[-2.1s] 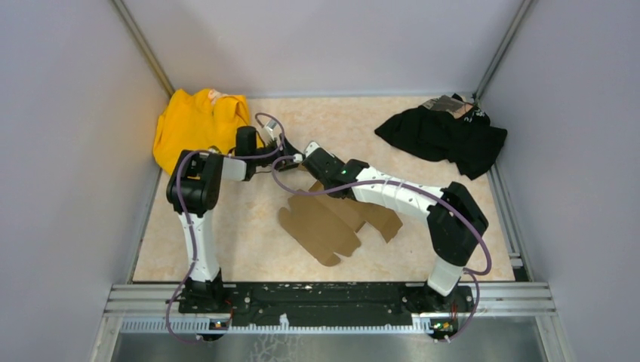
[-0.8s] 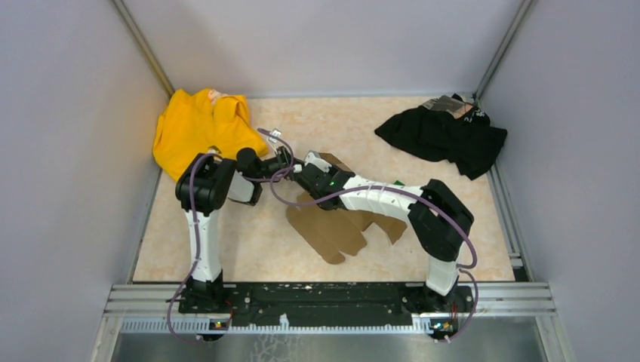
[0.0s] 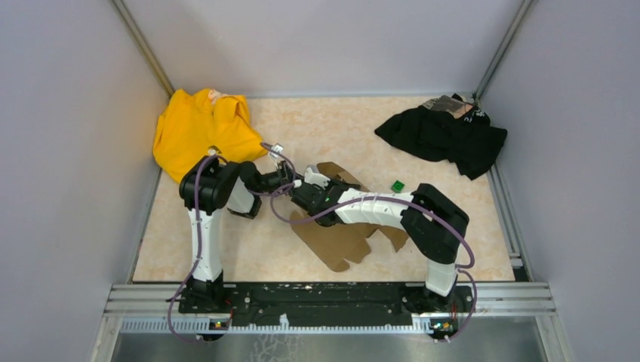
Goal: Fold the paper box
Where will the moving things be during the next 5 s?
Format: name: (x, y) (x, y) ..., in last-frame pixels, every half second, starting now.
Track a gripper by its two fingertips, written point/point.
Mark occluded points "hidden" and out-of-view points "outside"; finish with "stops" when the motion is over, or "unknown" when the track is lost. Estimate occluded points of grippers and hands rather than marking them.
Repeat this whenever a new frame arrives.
robot's left gripper: (313, 182)/(316, 186) (305, 175)/(308, 177) (296, 159)/(305, 164) (285, 158)/(298, 156) (282, 162)/(292, 159) (292, 167)/(300, 168) (309, 161)/(316, 163) (312, 165)/(318, 170) (317, 175)/(321, 180) (319, 183)/(323, 188) (322, 189)/(325, 193)

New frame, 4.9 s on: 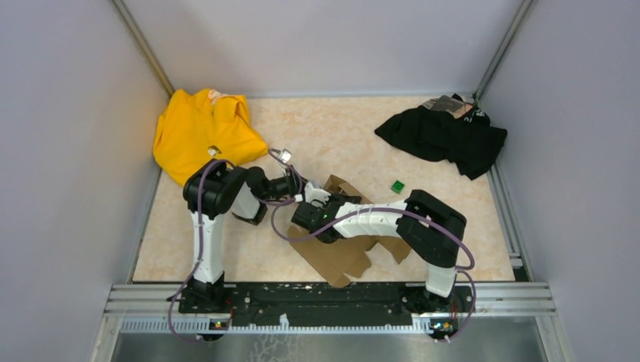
brown cardboard box blank: (344, 229) (343, 231) (342, 232) (342, 232) (341, 231) (338, 222) (333, 217) (328, 216) (325, 215) stops
robot's left gripper: (321, 188)/(324, 192) (324, 193)/(327, 197) (324, 198)/(326, 203) (319, 199)/(322, 203) (315, 198)/(318, 202) (297, 172)/(304, 177) (276, 178)/(291, 176) (269, 215)/(291, 208) (259, 228)/(281, 218) (261, 224)/(282, 213) (269, 210)/(290, 201)
robot's right gripper: (359, 197)/(360, 196) (359, 198)/(359, 198) (359, 198)/(359, 198) (358, 199)/(358, 198) (355, 200)/(355, 200) (359, 191)/(360, 190) (360, 193)/(361, 193) (358, 196)/(359, 196) (358, 196)/(359, 196) (354, 187)/(365, 183) (341, 235)/(348, 228)

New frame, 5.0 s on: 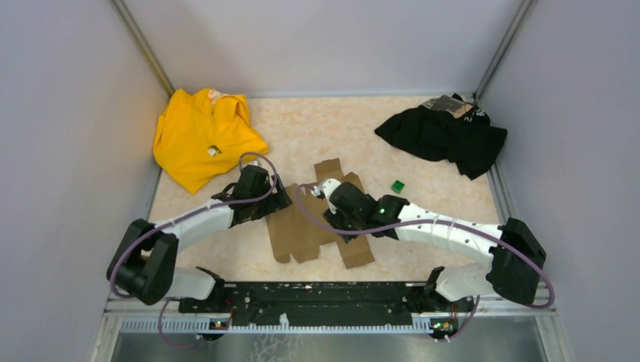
brown cardboard box blank: (321, 214) (314, 212) (314, 212) (314, 212) (315, 215) (315, 213) (314, 210) (312, 209) (307, 191) (305, 183) (307, 188)
robot's left gripper: (268, 211)/(290, 202) (273, 183)/(293, 174) (261, 179)/(282, 167) (249, 192)/(269, 179) (249, 193)/(269, 180) (258, 193)/(276, 182) (273, 193)/(287, 182) (281, 201)/(291, 190) (287, 193)/(287, 193) (280, 156)/(280, 156) (281, 172)/(281, 172)
robot's right gripper: (338, 232)/(345, 225) (336, 242)/(343, 231) (317, 243)/(323, 229) (306, 241)/(311, 231) (306, 240)/(307, 238) (308, 235)/(308, 235) (306, 231)/(307, 231) (306, 232)/(306, 232) (306, 231)/(306, 231) (313, 204)/(322, 196) (348, 178)/(369, 173)

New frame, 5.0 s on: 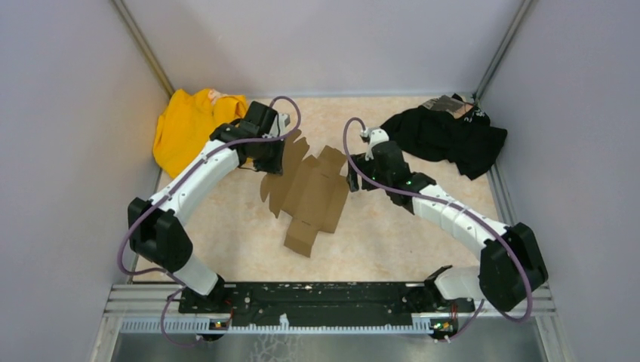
brown cardboard box blank: (307, 188) (302, 180) (306, 180) (309, 182) (312, 183) (316, 184) (314, 177) (311, 182) (307, 176) (307, 178) (315, 188)
robot's left gripper: (281, 172)/(281, 172) (280, 161)/(280, 161) (289, 167)/(289, 167) (298, 158)/(298, 158) (301, 161)/(301, 161) (308, 164)/(308, 164) (308, 157)/(308, 157) (306, 167)/(306, 167) (301, 152)/(301, 152) (309, 164)/(309, 164) (314, 175)/(314, 175)
robot's right gripper: (348, 178)/(369, 173) (343, 169)/(360, 165) (355, 141)/(367, 141) (351, 151)/(360, 146) (347, 155)/(356, 150) (348, 157)/(354, 153) (348, 163)/(351, 162) (347, 160)/(351, 159) (345, 164)/(353, 162) (355, 162)/(363, 162) (359, 156)/(366, 158)

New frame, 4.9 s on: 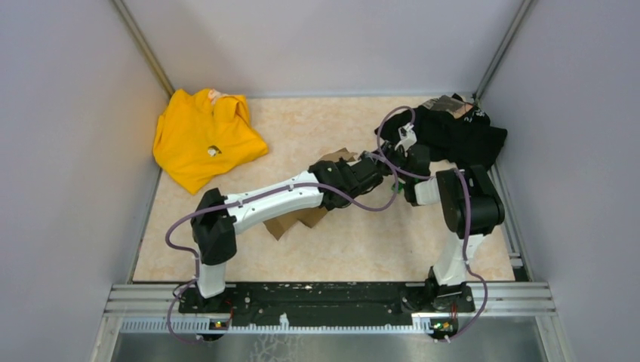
brown cardboard box blank: (316, 189) (310, 184) (303, 178) (297, 177) (292, 176) (286, 175) (281, 171) stops
robot's left gripper: (315, 175)/(315, 175) (310, 164)/(310, 164) (308, 175)/(308, 175) (297, 174)/(297, 174) (294, 176)/(294, 176) (298, 178)/(298, 178) (293, 173)/(293, 173) (293, 172)/(293, 172) stops
robot's right gripper: (360, 157)/(367, 159) (356, 153)/(362, 155) (356, 154)/(361, 156) (354, 149)/(359, 151) (345, 141)/(351, 143) (336, 135)/(341, 137) (322, 132)/(327, 134) (310, 131)/(315, 132) (308, 141)/(312, 142) (310, 146)/(313, 147) (304, 154)/(307, 154)

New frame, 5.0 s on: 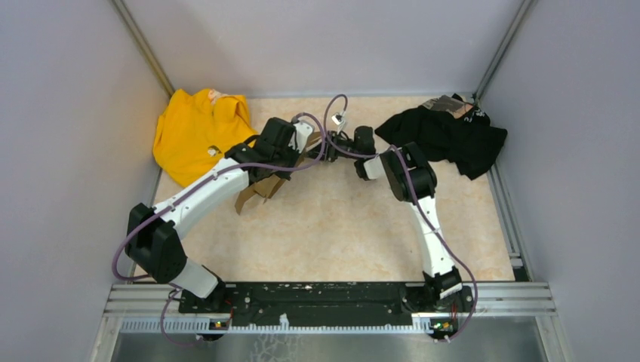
robot's right gripper: (304, 155)/(307, 154) (329, 134)/(331, 135) (307, 118)/(310, 118) (296, 139)/(298, 140) (302, 153)/(304, 154) (307, 161)/(309, 161) (306, 156)/(308, 154) (297, 156)/(301, 152) (289, 157)/(291, 153) (287, 154)/(288, 152) (282, 158)/(286, 150)

